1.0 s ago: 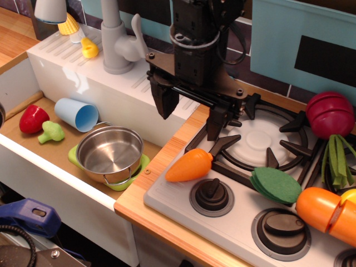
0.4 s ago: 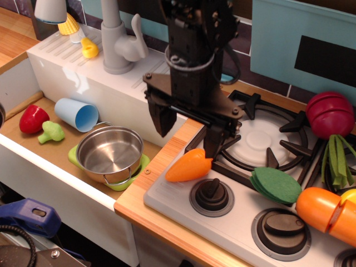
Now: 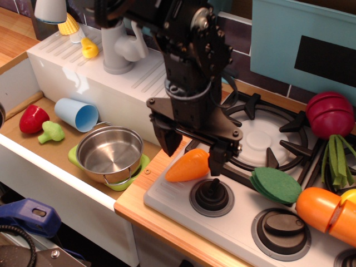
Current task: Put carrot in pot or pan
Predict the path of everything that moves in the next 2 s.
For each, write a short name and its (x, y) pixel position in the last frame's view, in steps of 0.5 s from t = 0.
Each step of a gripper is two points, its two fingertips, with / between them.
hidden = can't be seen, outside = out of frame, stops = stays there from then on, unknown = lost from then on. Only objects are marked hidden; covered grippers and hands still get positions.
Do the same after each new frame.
small orange toy carrot: (190, 166) (187, 166) (179, 163) (163, 150) (141, 129)
black robot gripper: (170, 156)/(215, 176) (164, 164)/(206, 185) (157, 169)/(196, 185) (150, 156)/(179, 170) (129, 134)/(154, 150)

